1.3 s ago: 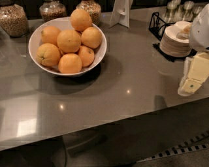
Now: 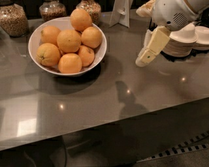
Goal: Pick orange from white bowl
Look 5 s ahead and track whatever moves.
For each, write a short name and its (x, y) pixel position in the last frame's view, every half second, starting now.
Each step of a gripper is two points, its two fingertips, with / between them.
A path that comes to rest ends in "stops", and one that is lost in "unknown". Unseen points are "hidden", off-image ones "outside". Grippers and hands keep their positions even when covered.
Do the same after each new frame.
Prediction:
robot gripper: (139, 64)/(137, 12) (127, 59)/(123, 6) (120, 56)/(111, 2) (114, 54)/(99, 0) (110, 51)/(82, 1) (105, 48)/(66, 1) (102, 45)/(55, 5) (91, 42)/(58, 18) (81, 40)/(64, 28) (81, 42)/(61, 28) (81, 44)/(59, 28)

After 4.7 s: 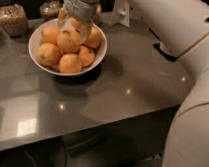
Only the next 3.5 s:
orange: (69, 41) (69, 41) (69, 41) (69, 41) (69, 41) (69, 41) (69, 41) (72, 38)
robot gripper: (82, 43)/(59, 27) (80, 45)/(58, 29) (80, 48)/(57, 31) (80, 51)/(55, 33) (80, 52)/(56, 35) (80, 53)/(56, 36) (79, 53)/(57, 37) (81, 50)/(61, 32)

